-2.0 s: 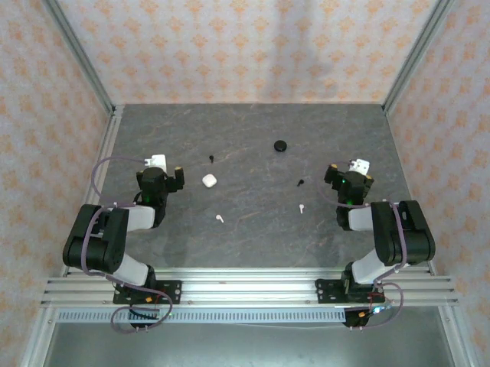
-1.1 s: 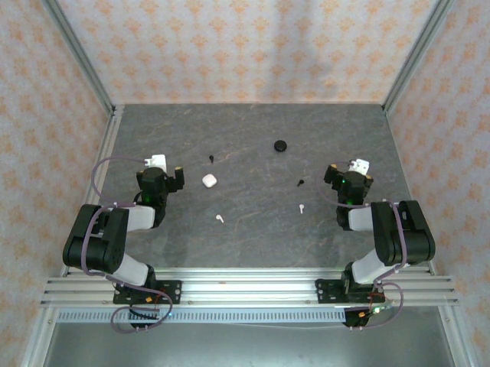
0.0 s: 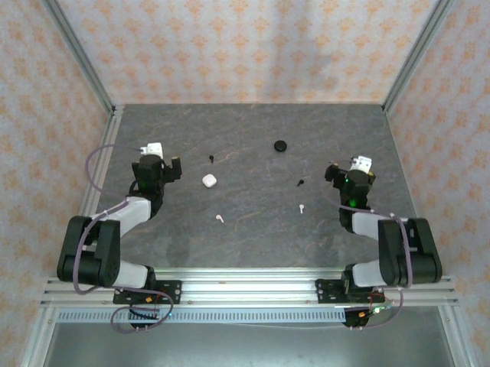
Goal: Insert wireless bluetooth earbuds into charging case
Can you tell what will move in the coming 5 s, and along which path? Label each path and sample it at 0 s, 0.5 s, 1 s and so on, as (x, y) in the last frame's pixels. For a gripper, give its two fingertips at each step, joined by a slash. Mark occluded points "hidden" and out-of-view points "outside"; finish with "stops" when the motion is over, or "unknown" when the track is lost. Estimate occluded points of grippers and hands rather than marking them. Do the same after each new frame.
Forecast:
white charging case: (209, 180) (209, 180) (209, 180) (209, 180) (209, 180) (225, 178) (245, 175) (250, 175) (251, 176) (252, 177) (248, 168)
robot's left gripper: (146, 159)/(174, 157) (157, 159)/(182, 156) (191, 181)/(211, 176) (200, 184)/(217, 177) (204, 184)/(216, 180) (211, 177)/(220, 177) (246, 173)/(252, 180) (252, 175)/(256, 185) (253, 175)/(257, 184) (249, 171)/(256, 187) (239, 155)/(247, 173)
robot's right gripper: (334, 165)/(362, 169) (302, 142)/(325, 146) (271, 173)/(294, 176) (274, 184)/(296, 188) (276, 183)/(299, 187) (276, 176)/(300, 180) (270, 160)/(288, 165) (253, 174)/(266, 177) (255, 177)/(260, 178) (256, 179)/(257, 179) (255, 164)/(255, 163)

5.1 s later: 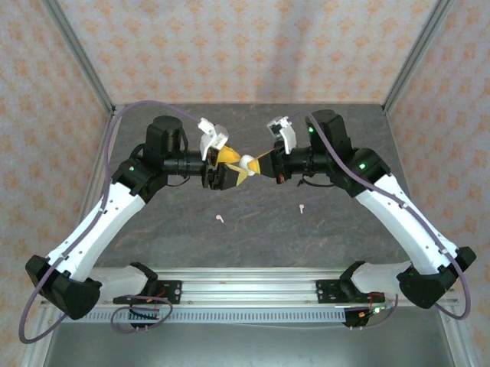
white charging case: (247, 165) (244, 168) (245, 169) (244, 170) (242, 170) (239, 169) (229, 167) (211, 170) (199, 179) (196, 182) (195, 184)
robot's left gripper: (241, 158)/(247, 174) (245, 167)/(247, 179) (245, 169)/(246, 176) (244, 173)/(244, 176) (240, 172)/(241, 175) (236, 174)/(237, 177) (228, 171)/(230, 173) (208, 174)/(210, 177) (195, 185)/(198, 188) (193, 188)/(195, 191) (192, 190)/(194, 193)
robot's right gripper: (253, 165)/(253, 165) (249, 169)/(249, 168) (250, 169)/(250, 168) (250, 170)/(250, 169) (247, 171)/(249, 168) (255, 162)/(262, 157) (261, 168)/(270, 167) (238, 200)/(245, 199) (216, 212)/(223, 209) (213, 217)/(220, 213) (217, 221)/(221, 218)

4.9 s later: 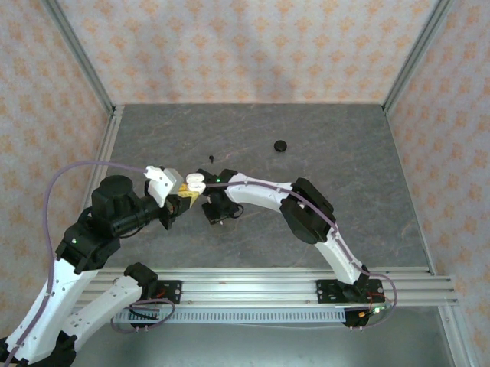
white charging case: (195, 183) (205, 184) (229, 184) (241, 179) (242, 178) (240, 180) (239, 182) (237, 182) (237, 183) (240, 183) (248, 172)
white earbud: (220, 220) (237, 216) (273, 209) (279, 208) (279, 208) (278, 208) (277, 209) (277, 207) (278, 202) hidden (275, 163)
robot's left gripper: (192, 190)/(194, 193) (196, 191)/(198, 193) (223, 188)/(225, 191) (242, 184)/(244, 186) (240, 182)/(242, 184) (240, 184)/(242, 186) (237, 186)/(239, 188) (234, 187)/(236, 189) (234, 187)/(236, 189) (238, 188)/(240, 190) (246, 178)/(248, 180)
robot's right gripper: (215, 222)/(221, 218) (237, 213)/(240, 212) (275, 207)/(280, 206) (279, 202)/(287, 201) (273, 205)/(280, 204) (273, 208)/(281, 207) (272, 210)/(278, 209) (274, 209)/(276, 209) (277, 196)/(278, 196) (276, 174)/(276, 174) (276, 160)/(277, 160)

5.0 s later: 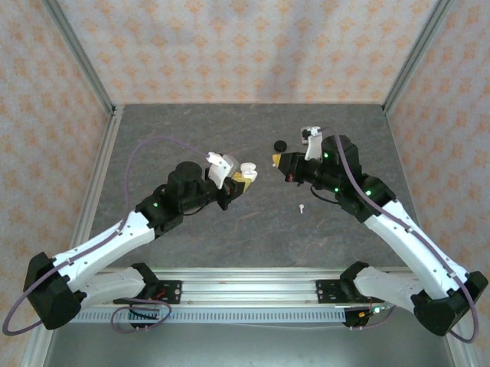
white earbud: (275, 163) (262, 161) (257, 165) (255, 167) (254, 168) (254, 170) (253, 169) (253, 169) (253, 170) (253, 171) hidden
robot's right gripper: (276, 159)/(277, 159) (264, 156)/(265, 156) (258, 163)/(258, 163) (261, 165)/(261, 165) (262, 164)/(262, 163) (256, 166)/(256, 166) (255, 162)/(256, 162) (257, 160)/(257, 160) (256, 165)/(257, 165) (256, 167)/(256, 166) (252, 171)/(259, 165)

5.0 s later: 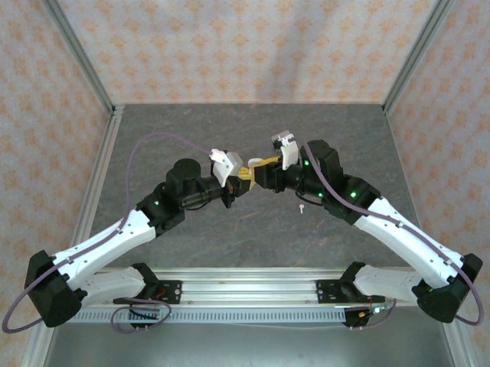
white charging case: (255, 169) (255, 168) (255, 168) (253, 170) (255, 170) (256, 172) (250, 177) stops
white earbud: hidden hidden hidden hidden (253, 170) (253, 172) (249, 177) stops
robot's left gripper: (255, 174)/(256, 176) (255, 173)/(256, 176) (254, 173)/(256, 176) (252, 175)/(254, 177) (253, 175)/(254, 177) (253, 178)/(255, 180) (248, 183)/(250, 185) stops
robot's right gripper: (252, 171)/(259, 165) (250, 165)/(261, 157) (252, 166)/(255, 164) (248, 165)/(250, 164) (283, 148)/(288, 147) (306, 186)/(313, 187) (306, 203)/(309, 205) (296, 205)/(298, 206) (293, 204)/(295, 205) (297, 202)/(303, 203) (294, 207)/(300, 208)

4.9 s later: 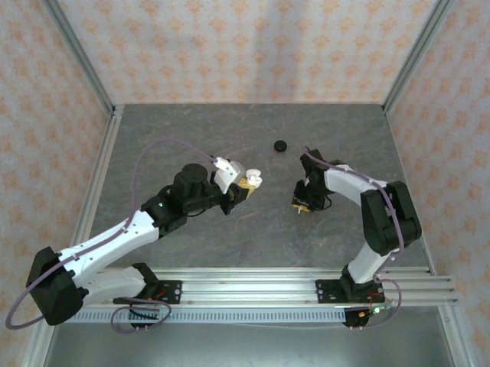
white charging case: (253, 179) (253, 179) (252, 179) (251, 179) (250, 177) (249, 173) (246, 171) (246, 170) stops
white earbud: (252, 179) (251, 179) (251, 179) (250, 179) (249, 177) (248, 174) (243, 172) (244, 171) stops
white earbud: (299, 209) (299, 209) (298, 210) (297, 202) (296, 185) (283, 169) (266, 163) (256, 162) (254, 163) (252, 165) (249, 167)
robot's left gripper: (252, 184)/(253, 186) (251, 184)/(252, 186) (250, 184)/(252, 186) (249, 185)/(251, 187) (249, 183)/(251, 185) (247, 179)/(249, 181) (244, 177)/(245, 179) (244, 176)/(245, 178) stops
robot's right gripper: (295, 206)/(301, 208) (295, 208)/(301, 209) (295, 209)/(300, 210) (296, 203)/(298, 203) (297, 180)/(297, 180) (286, 165)/(286, 165) (266, 158)/(266, 158) (256, 156)/(256, 156) (255, 156)/(255, 156) (252, 158)/(253, 158) (251, 161)/(251, 161)

